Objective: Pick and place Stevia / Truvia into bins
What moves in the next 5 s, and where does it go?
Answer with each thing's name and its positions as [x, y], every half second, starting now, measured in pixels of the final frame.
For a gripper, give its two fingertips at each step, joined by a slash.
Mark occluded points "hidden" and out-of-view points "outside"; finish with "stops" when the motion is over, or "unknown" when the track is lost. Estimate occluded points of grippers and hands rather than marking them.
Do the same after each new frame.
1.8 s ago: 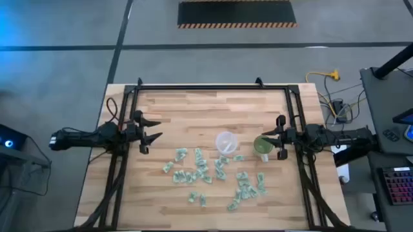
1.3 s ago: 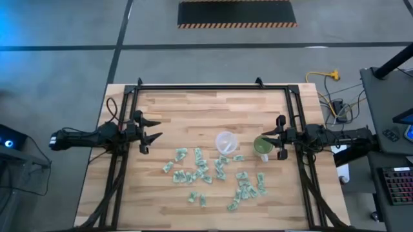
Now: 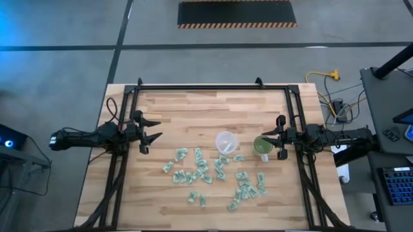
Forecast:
robot's left gripper: [162, 124]/[163, 133] [162, 124]/[163, 133] [162, 124]/[163, 133] [162, 124]/[163, 133] [162, 124]/[163, 133] [162, 124]/[163, 133] [161, 124]/[163, 133] [157, 119]/[158, 127] [163, 123]/[163, 132] [178, 131]/[178, 140] [177, 143]/[177, 152]
robot's right gripper: [261, 138]/[261, 135] [261, 138]/[261, 135] [261, 138]/[261, 135] [261, 138]/[261, 135] [261, 138]/[261, 135] [261, 138]/[261, 135] [262, 137]/[261, 134] [266, 133]/[266, 130] [289, 133]/[288, 130] [258, 146]/[256, 143] [248, 158]/[247, 155]

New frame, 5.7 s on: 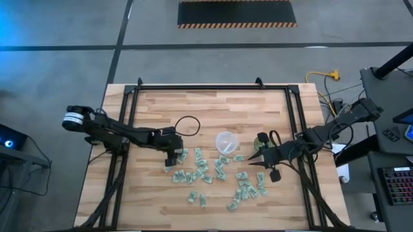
green sweetener packet: [182, 151] [182, 150] [199, 140] [223, 144] [224, 146] stops
green sweetener packet: [252, 191] [252, 191] [252, 191] [252, 191] [252, 191] [252, 191] [252, 191] [252, 191] hidden [248, 190] [243, 186]
robot's left gripper: [181, 145]/[182, 153] [181, 148]/[181, 149] [199, 138]/[200, 139] [222, 142]/[222, 143] [224, 138]/[223, 140] [217, 139]/[216, 146] [204, 153]/[203, 160] stops
robot's right gripper: [249, 164]/[248, 161] [249, 164]/[248, 161] [248, 163]/[247, 160] [247, 163]/[247, 160] [247, 164]/[247, 161] [250, 177]/[249, 175] [254, 193]/[254, 190] [253, 196]/[253, 193] [255, 196]/[255, 193] [255, 197]/[255, 196] [245, 186]/[245, 186]

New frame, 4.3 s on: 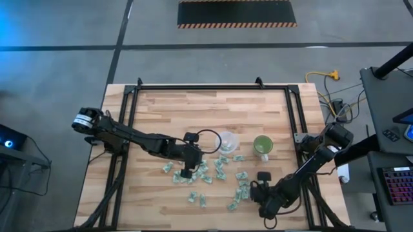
green sweetener packet: [250, 191] [245, 188] [232, 165] [225, 143] [225, 139] [225, 142] [225, 145] stops
green sweetener packet: hidden hidden hidden hidden hidden hidden [198, 153] [198, 154] [200, 150] [208, 147] [219, 146]
robot's left gripper: [204, 154]/[203, 161] [204, 154]/[203, 161] [204, 154]/[203, 161] [203, 154]/[202, 161] [201, 154]/[200, 161] [195, 148]/[195, 155] [198, 147]/[197, 153] [197, 148]/[197, 153] [199, 148]/[199, 148] [215, 141]/[215, 141] [224, 140]/[224, 140]
robot's right gripper: [256, 196]/[256, 194] [251, 194]/[251, 194] [234, 165]/[234, 165] [230, 143]/[230, 143] [230, 143]/[230, 140] [228, 156]/[227, 152] [234, 182]/[233, 179] [238, 190]/[237, 188] [243, 185]/[242, 182] stops

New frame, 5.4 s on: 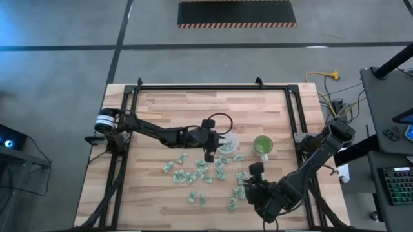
robot's left gripper: [224, 137]/[225, 141] [214, 140]/[214, 147] [203, 151]/[202, 157] [203, 152]/[202, 158] [203, 153]/[202, 159] [201, 153]/[201, 159] [198, 153]/[198, 159] [196, 153]/[195, 159] [183, 152]/[184, 158] [181, 155]/[182, 161] [181, 157]/[181, 162]
robot's right gripper: [244, 183]/[244, 181] [260, 193]/[260, 190] [262, 192]/[262, 190] [263, 190]/[263, 188] [262, 193]/[262, 193] [241, 186]/[241, 186] [229, 149]/[229, 149] [229, 143]/[229, 142] [229, 150]/[229, 145] [232, 163]/[231, 159] [233, 168]/[233, 165]

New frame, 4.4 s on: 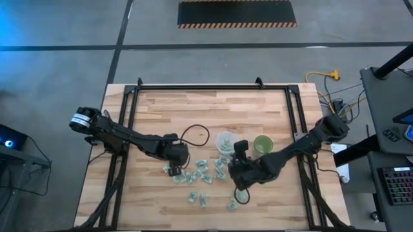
green sweetener packet: hidden hidden hidden hidden [216, 145] [225, 143] [228, 145] stops
robot's left gripper: [181, 154]/[182, 160] [181, 157]/[181, 162] [181, 158]/[181, 162] [187, 157]/[187, 158] [213, 143]/[213, 143] [223, 142]/[223, 142] [224, 137]/[224, 141] [223, 137]/[223, 145] [217, 141]/[217, 149] stops
robot's right gripper: [231, 160]/[231, 156] [233, 168]/[233, 164] [233, 170]/[233, 167] [238, 178]/[237, 175] [249, 195]/[248, 192] [250, 196]/[249, 193] [252, 191]/[252, 188] [260, 189]/[260, 186] [262, 183]/[263, 180] stops

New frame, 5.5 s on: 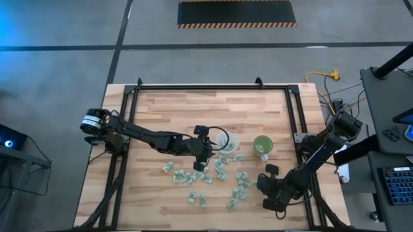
green sweetener packet: [257, 182] [239, 166] [231, 154] [226, 144] stops
green sweetener packet: hidden [201, 162] [201, 162] [201, 162] [201, 162] hidden hidden hidden hidden [223, 142] [225, 144]
robot's left gripper: [216, 144]/[215, 151] [201, 145]/[201, 153] [193, 158]/[193, 166] [197, 159]/[196, 167] [202, 157]/[201, 164] [202, 157]/[201, 164] [201, 160]/[200, 163] [200, 159]/[200, 159] [214, 148]/[214, 149] [220, 138]/[220, 139] [222, 138]/[222, 142]
robot's right gripper: [258, 188]/[258, 188] [238, 169]/[238, 169] [232, 143]/[232, 143] [231, 141]/[231, 138] [233, 158]/[233, 152] [238, 172]/[238, 168] stops

